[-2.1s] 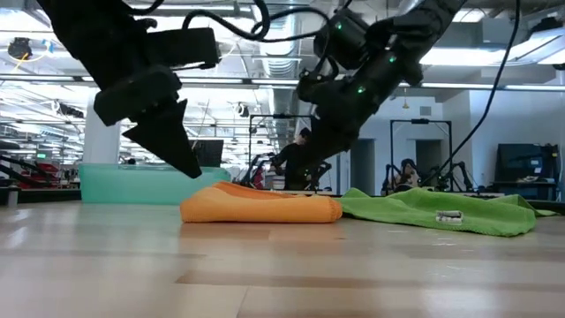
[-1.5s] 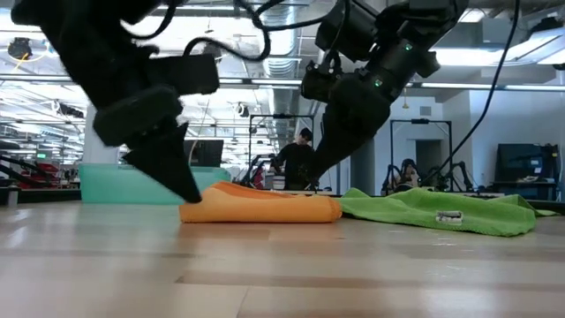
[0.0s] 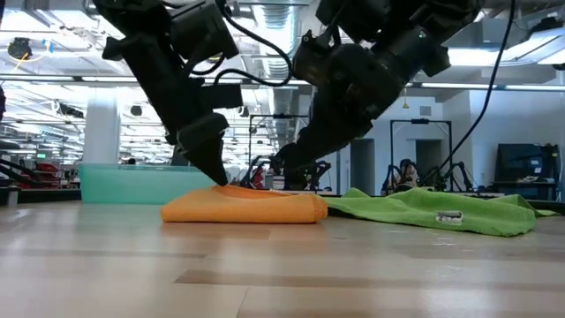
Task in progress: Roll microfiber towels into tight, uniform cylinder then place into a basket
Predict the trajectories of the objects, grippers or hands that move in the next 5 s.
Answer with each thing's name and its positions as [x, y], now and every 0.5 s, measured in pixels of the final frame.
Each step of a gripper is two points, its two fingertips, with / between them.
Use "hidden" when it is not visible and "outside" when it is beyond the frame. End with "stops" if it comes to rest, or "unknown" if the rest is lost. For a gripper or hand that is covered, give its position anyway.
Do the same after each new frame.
robot's left gripper: [223, 180]/[226, 183] [203, 200]/[207, 203] [212, 196]/[217, 198] [210, 197]/[215, 199] [211, 185]/[216, 189] [229, 175]/[232, 176] [223, 209]/[226, 212] [221, 173]/[223, 174] [211, 75]/[207, 75] [203, 25]/[200, 25] [186, 63]/[181, 62]
robot's right gripper: [287, 164]/[287, 165] [293, 168]/[293, 168] [288, 179]/[288, 180] [303, 217]/[303, 217] [302, 206]/[302, 206] [291, 185]/[292, 186] [301, 196]/[301, 196] [315, 174]/[315, 174] [370, 109]/[370, 108] [402, 122]/[401, 121] [396, 155]/[394, 154]

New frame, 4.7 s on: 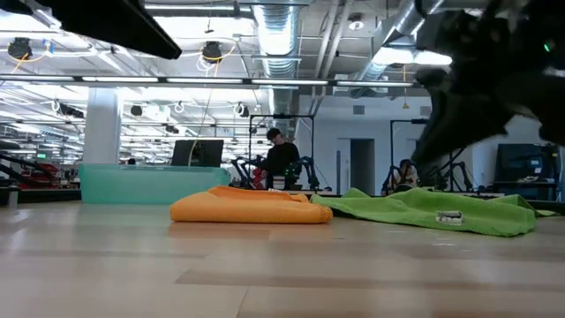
orange microfiber towel: [250, 207] [250, 207] [250, 207] [250, 207] [250, 207] [252, 207] [258, 207] [266, 198] [268, 190] [263, 196] [268, 194]
robot's left gripper: [186, 53]/[182, 53] [190, 73]/[185, 72] [195, 101]/[188, 94] [198, 144]/[187, 145] [211, 201]/[203, 218] [203, 207]/[198, 221] [191, 230]/[189, 233] [185, 187]/[185, 187] [166, 177]/[166, 176] [154, 184]/[155, 180] [202, 143]/[199, 129]
robot's right gripper: [417, 162]/[415, 161] [380, 139]/[379, 138] [365, 148]/[360, 148] [349, 118]/[335, 118] [327, 177]/[313, 166] [316, 226]/[307, 213] [317, 226]/[315, 225] [354, 194]/[354, 195] [359, 179]/[359, 181] [346, 212]/[347, 214] [341, 220]/[342, 221]

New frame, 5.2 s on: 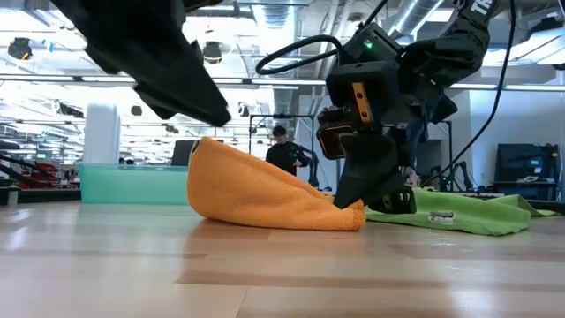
orange microfiber towel: [267, 194] [268, 203] [267, 202] [267, 203] [268, 210] [269, 208] [272, 203] [271, 204] [269, 207] stops
robot's left gripper: [238, 117]/[236, 108] [220, 173]/[221, 172] [219, 164]/[219, 163] [236, 174]/[236, 175] [213, 214]/[214, 216] [207, 222]/[208, 224] [206, 224]/[207, 225] [207, 224]/[209, 225] [210, 224]/[212, 225] [212, 209]/[213, 211] [193, 191]/[192, 194]
robot's right gripper: [341, 220]/[342, 221] [341, 220]/[342, 222] [341, 219]/[342, 221] [341, 219]/[342, 220] [343, 217]/[344, 220] [343, 198]/[351, 222] [344, 122]/[345, 148] [333, 119]/[329, 131] [325, 185]/[325, 186] [341, 224]/[341, 224] [342, 226]/[342, 226]

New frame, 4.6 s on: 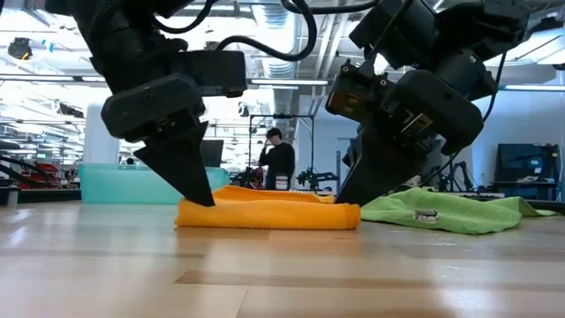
orange microfiber towel: [266, 210] [267, 209] [268, 209] [269, 210] [270, 210] [274, 208] [280, 205] stops
robot's left gripper: [205, 207]/[206, 210] [199, 180]/[198, 183] [261, 168]/[262, 172] [242, 216]/[242, 219] [242, 223]/[243, 224] [246, 224]/[248, 225] [258, 218]/[261, 219] [256, 219]/[259, 220] [256, 219]/[258, 220] [259, 213]/[261, 215] [238, 183]/[240, 185]
robot's right gripper: [342, 225]/[342, 225] [343, 227]/[343, 227] [343, 227]/[342, 227] [342, 223]/[342, 223] [355, 216]/[349, 218] [374, 135]/[363, 142] [379, 173]/[361, 164] [357, 213]/[333, 191] [350, 220]/[329, 198] [345, 216]/[338, 211] [347, 216]/[347, 216]

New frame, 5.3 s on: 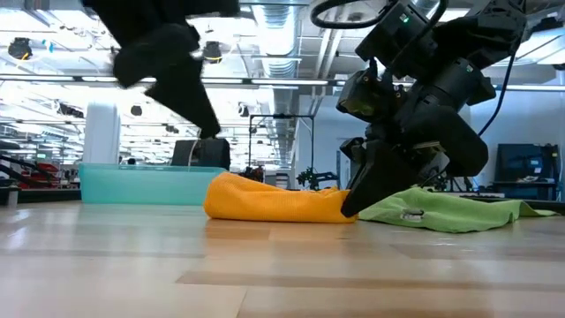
orange microfiber towel: [276, 202] [276, 202] [277, 203] [281, 206] [286, 208] [290, 202] [275, 207] [278, 202] [278, 202] [279, 202] [283, 209]
green microfiber towel: [429, 209] [429, 209] [429, 209] [432, 210] [445, 212] stops
robot's left gripper: [221, 129]/[221, 131] [227, 144]/[225, 152] [238, 176]/[230, 192] [225, 212]/[217, 229] [197, 222]/[195, 222] [184, 196]/[185, 193] [180, 201]/[182, 198] [139, 221]/[137, 212] [208, 137]/[200, 132] [253, 154]/[253, 154] [222, 207]/[222, 207]
robot's right gripper: [348, 217]/[347, 217] [348, 217]/[347, 217] [348, 218]/[348, 217] [353, 220]/[351, 219] [382, 216]/[381, 217] [397, 200]/[397, 203] [377, 223]/[377, 225] stops

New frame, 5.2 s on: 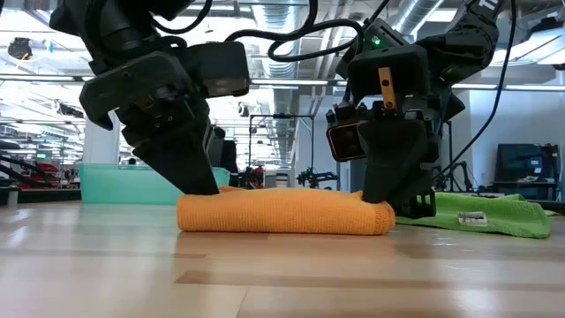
robot's left gripper: [219, 211]/[219, 211] [221, 206]/[221, 206] [219, 208]/[219, 208] [218, 209]/[218, 209] [217, 209]/[217, 209] [217, 209]/[217, 209] [218, 209]/[218, 209] [225, 210]/[225, 210] [228, 210]/[228, 210] [223, 211]/[224, 211] [236, 103]/[235, 96]
robot's right gripper: [374, 219]/[378, 231] [373, 217]/[378, 233] [369, 220]/[373, 233] [364, 207]/[372, 237] [380, 178]/[386, 212] [375, 107]/[365, 145] [330, 114]/[323, 124] [334, 176]/[333, 177] [348, 219]/[348, 219] stops

